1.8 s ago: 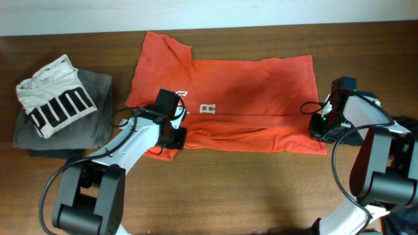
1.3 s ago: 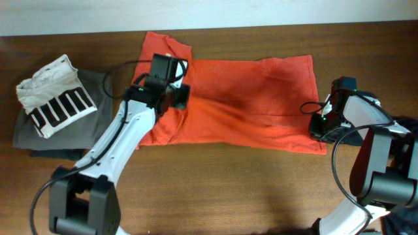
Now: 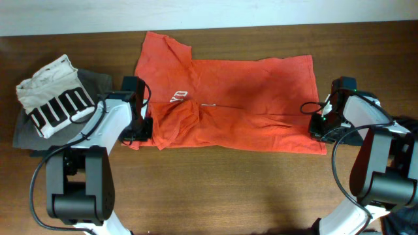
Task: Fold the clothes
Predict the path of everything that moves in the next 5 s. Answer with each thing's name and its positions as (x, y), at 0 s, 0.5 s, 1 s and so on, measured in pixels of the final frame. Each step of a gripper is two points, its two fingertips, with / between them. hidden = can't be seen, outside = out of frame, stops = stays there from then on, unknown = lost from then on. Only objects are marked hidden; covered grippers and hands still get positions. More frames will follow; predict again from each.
robot's left gripper: (135, 137)/(143, 138) (133, 143)/(137, 143) (112, 143)/(112, 143) (92, 136)/(101, 137) (123, 120)/(132, 119) (148, 120)/(156, 119) (154, 122)/(154, 122) (134, 111)/(134, 111) (128, 124)/(142, 121) (132, 136)/(143, 135) (133, 147)/(140, 146)
robot's right gripper: (313, 138)/(317, 140) (313, 138)/(317, 140) (313, 138)/(317, 140) (313, 139)/(317, 140) (313, 139)/(317, 140) (313, 139)/(317, 140) (313, 139)/(317, 140) (313, 139)/(317, 141) (312, 136)/(318, 138) (310, 146)/(317, 148) (318, 157)/(325, 160)

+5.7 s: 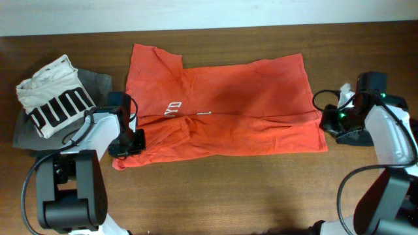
orange-red t-shirt: (215, 108) (215, 108) (215, 108) (217, 120) (217, 127) stops
robot's left gripper: (133, 154)/(138, 153) (133, 154)/(138, 153) (133, 154)/(138, 153) (132, 163)/(132, 163) (130, 166)/(130, 166) (118, 152)/(135, 149) (114, 109)/(146, 106) (119, 71)/(143, 68) (129, 82)/(144, 79) (139, 88)/(139, 88) (139, 89)/(139, 89)
robot's right gripper: (320, 125)/(323, 126) (312, 125)/(312, 125) (311, 133)/(312, 133) (319, 160)/(319, 160) (336, 176)/(336, 176) (349, 155)/(355, 159) (347, 142)/(360, 150) (344, 142)/(357, 149) (344, 142)/(356, 149) (343, 132)/(353, 137) (315, 76)/(331, 80)

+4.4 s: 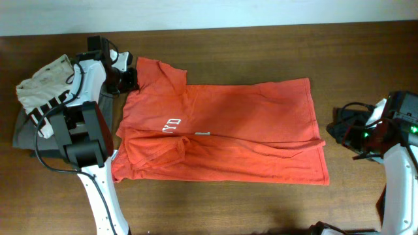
orange-red t-shirt: (217, 129) (217, 129) (217, 129) (217, 129) (218, 131) (219, 135) (220, 138) (221, 148) (220, 154) stops
robot's left gripper: (139, 87)/(139, 87) (139, 89)/(139, 89) (139, 89)/(139, 89) (139, 89)/(139, 89) (139, 89)/(139, 89) (131, 88)/(131, 88) (122, 97)/(122, 97) (119, 114)/(119, 114) (126, 148)/(126, 148) (123, 162)/(127, 160) (116, 144)/(126, 141)
robot's right gripper: (344, 137)/(355, 143) (317, 88)/(332, 92) (304, 78)/(319, 82) (299, 77)/(313, 80) (302, 80)/(302, 80) (321, 87)/(321, 87) (333, 102)/(333, 102) (333, 119)/(333, 119) (325, 140)/(326, 140) (320, 157)/(321, 157) (321, 157)/(327, 159)

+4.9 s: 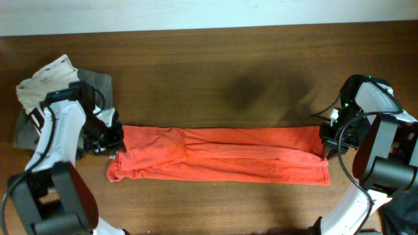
orange-red t-shirt: (221, 155) (221, 155) (221, 155) (221, 155) (221, 155) (221, 154) (221, 155) (221, 155) (218, 154) (215, 154) (210, 153)
robot's left gripper: (118, 154)/(126, 152) (133, 116)/(154, 115) (160, 124)/(176, 124) (172, 139)/(187, 139) (176, 139)/(179, 139) (185, 132)/(185, 132) (207, 153)/(208, 153) (198, 153)/(203, 155) (168, 141)/(172, 141) (141, 142)/(145, 142) (116, 139)/(123, 138)
robot's right gripper: (322, 157)/(326, 159) (318, 155)/(329, 159) (318, 154)/(329, 158) (318, 154)/(329, 159) (318, 154)/(329, 159) (318, 154)/(329, 159) (318, 154)/(329, 159) (318, 155)/(329, 159) (316, 151)/(327, 156) (326, 147)/(337, 153) (323, 147)/(334, 153)

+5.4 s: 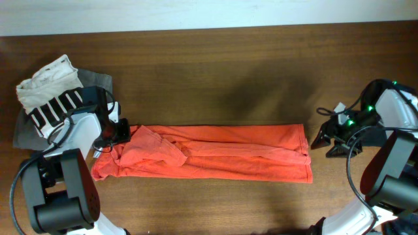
orange-red t-shirt: (204, 153) (204, 153) (207, 152) (238, 153) (220, 154) (216, 153) (216, 153) (216, 153) (204, 153) (189, 153) (174, 146)
robot's left gripper: (118, 140)/(128, 137) (118, 140)/(130, 137) (122, 141)/(133, 138) (126, 130)/(137, 127) (135, 131)/(147, 128) (139, 131)/(151, 129) (137, 137)/(155, 133) (137, 151)/(155, 148) (153, 156)/(162, 153) (133, 153)/(135, 152) (118, 123)/(121, 123)
robot's right gripper: (312, 148)/(325, 155) (297, 156)/(310, 163) (290, 157)/(290, 157) (333, 146)/(333, 147) (283, 141)/(283, 141) (237, 154)/(247, 151) (270, 145)/(278, 145) (286, 139)/(297, 139) (286, 139)/(297, 139) (287, 139)/(297, 140) (290, 139)/(300, 139)

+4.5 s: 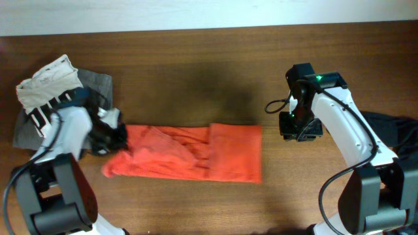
orange-red t-shirt: (188, 153) (173, 146) (188, 151) (191, 152) stops
robot's left gripper: (128, 151)/(130, 150) (124, 124)/(126, 123) (193, 141)/(195, 143) (204, 148)/(210, 150) (202, 127)/(210, 130) (166, 117)/(174, 118) (167, 139)/(175, 140) (167, 136)/(174, 137) (178, 113)/(186, 114) (162, 125)/(177, 124) (161, 162)/(175, 160)
robot's right gripper: (287, 139)/(297, 140) (290, 139)/(301, 139) (304, 141)/(315, 143) (304, 142)/(315, 143) (296, 142)/(307, 143) (242, 143)/(248, 141) (208, 154)/(214, 152) (212, 161)/(219, 160) (224, 143)/(236, 137) (231, 124)/(244, 119) (229, 127)/(242, 123)

